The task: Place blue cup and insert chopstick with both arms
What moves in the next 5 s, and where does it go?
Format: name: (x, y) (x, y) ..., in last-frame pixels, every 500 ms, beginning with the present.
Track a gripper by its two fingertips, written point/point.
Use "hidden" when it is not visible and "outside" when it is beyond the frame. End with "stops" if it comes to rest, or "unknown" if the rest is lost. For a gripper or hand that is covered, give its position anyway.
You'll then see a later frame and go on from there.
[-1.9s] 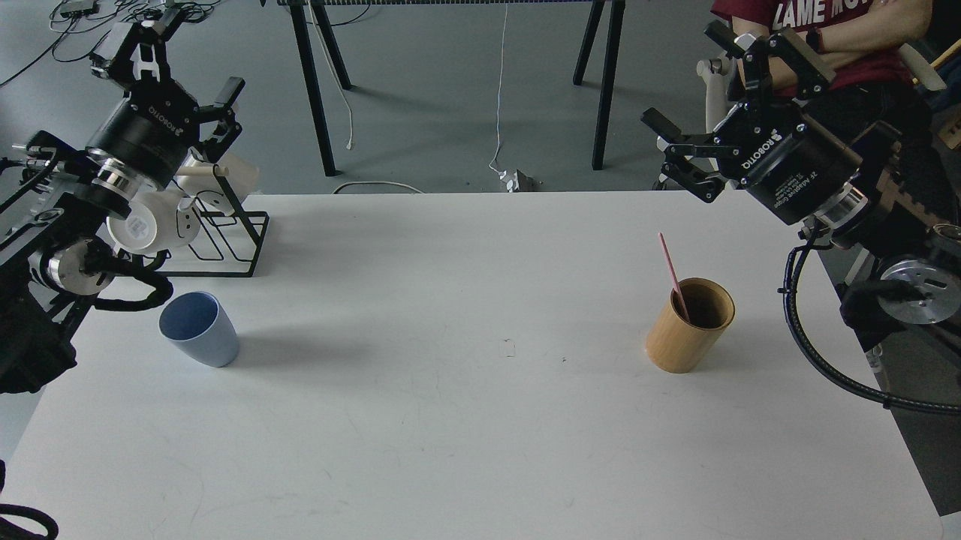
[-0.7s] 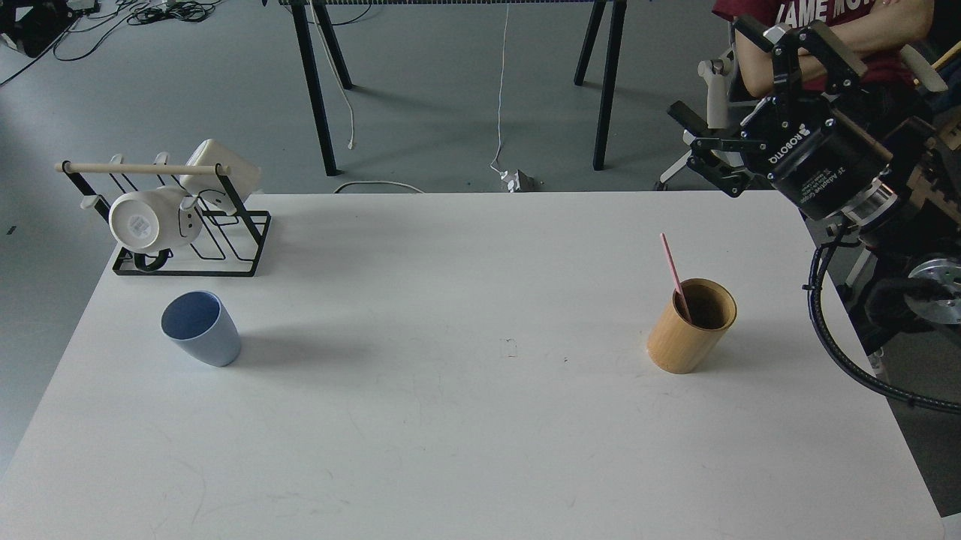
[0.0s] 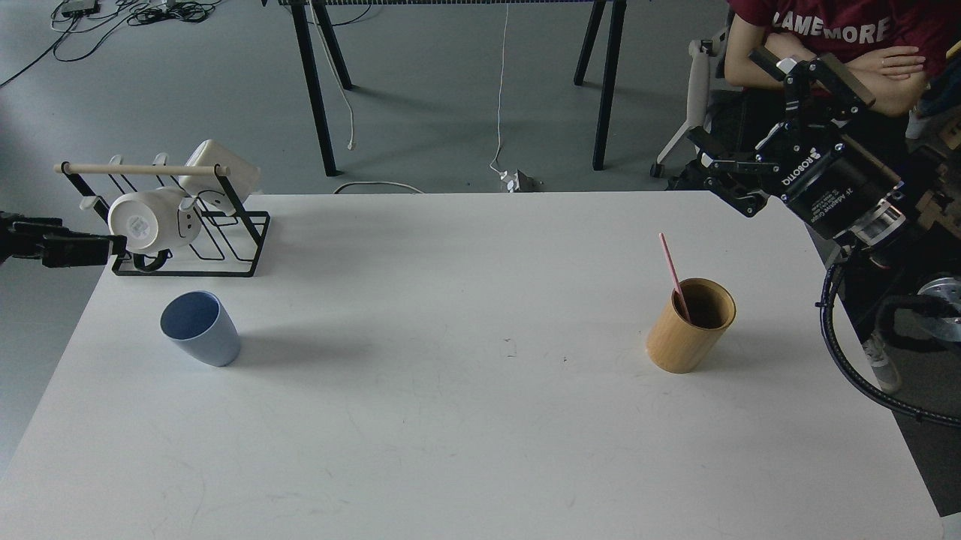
blue cup: (200, 328) (200, 328) (200, 328) (200, 328) (200, 328) (229, 300) (259, 271) (409, 261) (465, 289) (488, 317) (488, 318)
robot's left gripper: (118, 239)/(58, 223) (150, 282)/(93, 270) (179, 303)/(126, 292) (196, 311)/(146, 302) (189, 308)/(165, 304) (177, 307)/(174, 306) (213, 266)/(210, 265) (396, 239)/(394, 237) (458, 267)/(456, 265) (479, 293)/(477, 290) (479, 295)/(473, 288)
robot's right gripper: (750, 52)/(692, 126) (760, 67)/(704, 140) (760, 76)/(705, 147) (762, 87)/(708, 157) (764, 91)/(710, 161) (766, 95)/(713, 164) (799, 70)/(739, 140) (908, 24)/(829, 93) (929, 33)/(849, 99) (928, 39)/(850, 106) (930, 50)/(853, 115)

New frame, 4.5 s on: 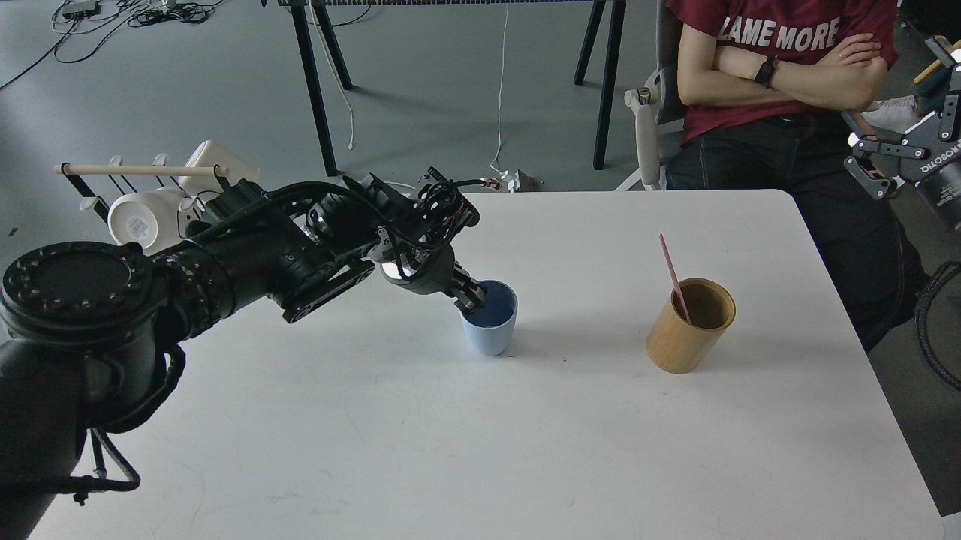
robot's left gripper: (479, 293)/(477, 290) (479, 296)/(473, 288) (508, 290)/(478, 264) (505, 166)/(466, 173) (399, 28)/(397, 83) (351, 1)/(364, 63) (346, 22)/(360, 83) (343, 27)/(357, 88) (339, 33)/(352, 93) (337, 34)/(351, 93) (331, 37)/(344, 96)
robot's right gripper: (928, 40)/(850, 106) (930, 50)/(853, 115) (927, 51)/(850, 116) (888, 63)/(830, 130) (854, 35)/(853, 81) (738, 155)/(782, 138) (680, 238)/(722, 207) (627, 271)/(660, 241) (617, 278)/(642, 257) (634, 277)/(648, 264) (643, 266)/(647, 263)

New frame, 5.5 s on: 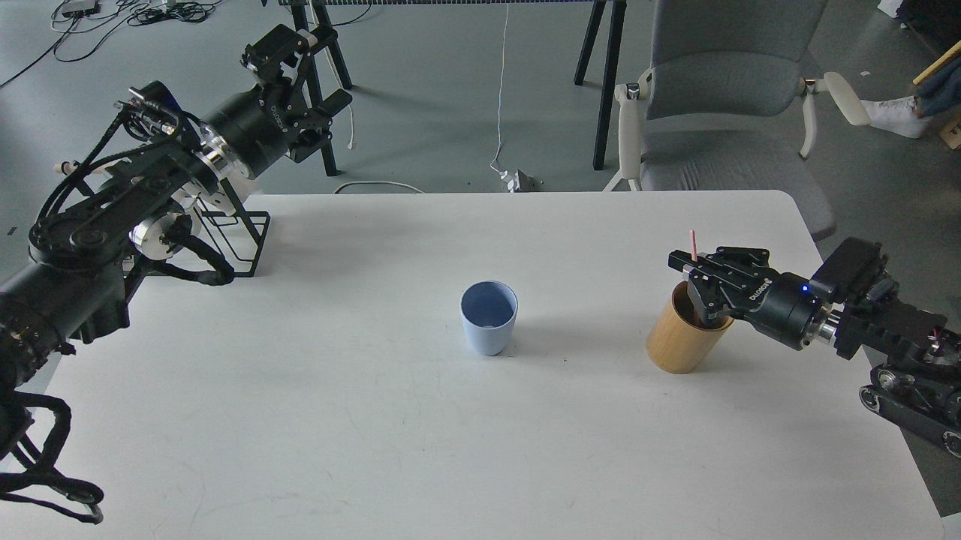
pink chopstick: (694, 289) (730, 188) (549, 180) (517, 216) (490, 262) (472, 277) stops
robot's left gripper: (334, 40)/(347, 99) (307, 62)/(319, 118) (287, 103)/(298, 156) (282, 103)/(294, 157) (283, 103)/(296, 156) (286, 93)/(300, 148) (271, 55)/(294, 113) (183, 15)/(222, 77) (163, 19)/(204, 82) (170, 29)/(210, 90) (169, 29)/(210, 90)
robot's right gripper: (672, 257)/(672, 257) (716, 141)/(716, 141) (537, 125)/(537, 125) (471, 182)/(472, 182) (460, 214)/(486, 193) (455, 195)/(495, 171) outside/(625, 12) outside/(699, 67) (722, 11)/(657, 83) outside/(665, 58) outside/(677, 53)

